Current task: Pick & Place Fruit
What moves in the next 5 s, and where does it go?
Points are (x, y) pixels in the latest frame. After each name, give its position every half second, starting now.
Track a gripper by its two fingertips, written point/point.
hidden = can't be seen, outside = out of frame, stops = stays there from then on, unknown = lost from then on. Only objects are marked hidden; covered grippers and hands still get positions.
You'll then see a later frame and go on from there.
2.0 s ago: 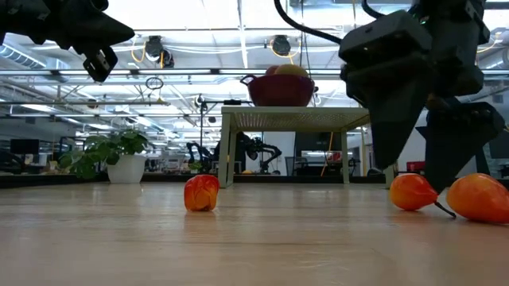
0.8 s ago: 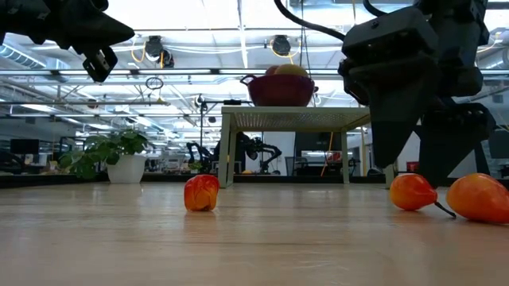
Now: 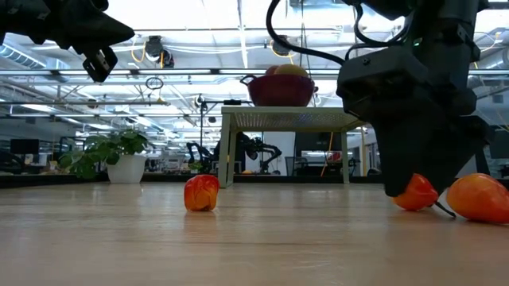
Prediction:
small orange pepper with stem: (414, 192) hidden hidden (448, 190) (454, 189) (459, 189) (463, 189) hidden hidden hidden hidden
robot's left gripper: (133, 32)/(132, 31) (133, 32)/(132, 31) (133, 32)/(132, 31) (132, 31)/(131, 30) (132, 30)/(131, 28) (135, 33)/(135, 32) (142, 40)/(141, 39) (142, 40)/(142, 39) stops
robot's right gripper: (388, 192)/(417, 202) (402, 197)/(416, 202) (398, 196)/(416, 202) (430, 176)/(437, 183) (431, 147)/(432, 155) (477, 148)/(438, 151) (477, 149)/(426, 150) (471, 163)/(420, 162) (495, 202)/(435, 194) (504, 209)/(445, 200) (495, 208)/(452, 202)

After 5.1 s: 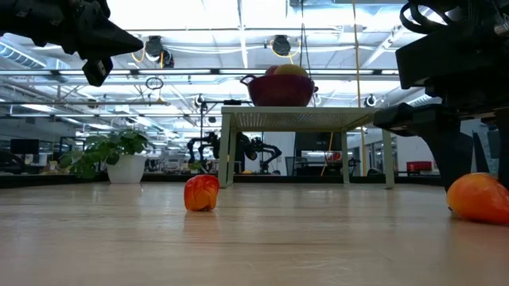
small orange pepper with stem: hidden (464, 146) (365, 70) (300, 28) (303, 53) (301, 66) hidden hidden hidden hidden hidden
robot's right gripper: (492, 207)/(455, 202) (475, 159)/(449, 159) (327, 25)/(328, 33) (291, 24)/(296, 29) (297, 48)/(301, 53) (291, 64)/(295, 69) (293, 68)/(297, 72) (291, 74)/(295, 78) (290, 72)/(294, 77) (289, 64)/(295, 70) (312, 28)/(312, 29)

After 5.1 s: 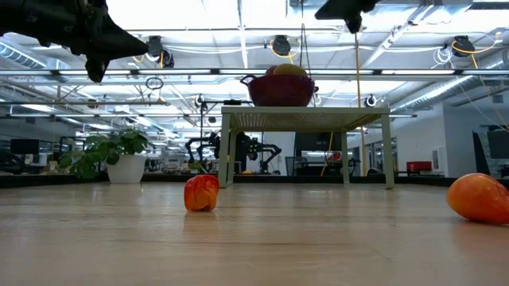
robot's right gripper: (317, 18)/(317, 18) outside outside outside (506, 39)/(506, 39) (505, 66)/outside (478, 92)/outside (479, 101)/outside (487, 87)/outside (445, 88)/(484, 127) (431, 74)/(464, 104)

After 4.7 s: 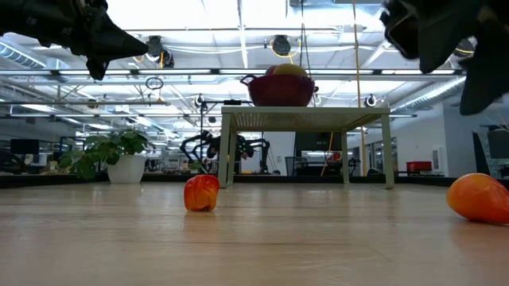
large orange pepper: (480, 199) (480, 199) (480, 199) (481, 199) (482, 199) (483, 199) (485, 199) (492, 196) (477, 171) (408, 114) (340, 57)
robot's right gripper: (429, 71)/(465, 109) (458, 99)/(491, 121) (468, 145)/(505, 156) (450, 161)/(483, 168) (457, 193)/(489, 197) (452, 210)/(488, 218) (459, 212)/(495, 219) (471, 215)/(494, 218) (453, 160)/(470, 167) (334, 47)/(346, 61) (305, 21)/(312, 33)

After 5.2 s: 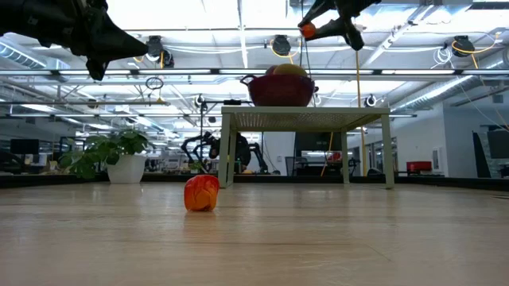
large orange pepper: (308, 30) (304, 45) (300, 61) (298, 64) (298, 64) (298, 65) hidden hidden hidden hidden hidden
robot's right gripper: (302, 25)/(307, 36) (298, 47)/(303, 56) (294, 60)/(299, 67) (291, 59)/(296, 66) (292, 60)/(296, 67) (291, 58)/(296, 67) (289, 65)/(294, 73) (287, 63)/(294, 74) (285, 60)/(293, 73) (292, 38)/(297, 46) (307, 7)/(307, 7)

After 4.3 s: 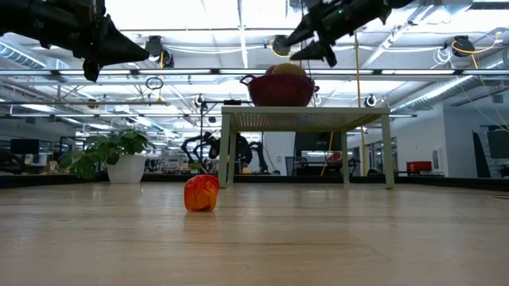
robot's left gripper: (150, 55)/(150, 54) (150, 55)/(150, 55) (152, 34)/(152, 33) (146, 16)/(145, 15) outside outside outside (226, 40)/(227, 38) (230, 79)/(244, 69) (194, 114)/(258, 77) (186, 170)/(256, 147)
robot's right gripper: (285, 46)/(291, 58) (300, 15)/(301, 18) (327, 1)/(327, 2) outside outside outside outside outside outside stops

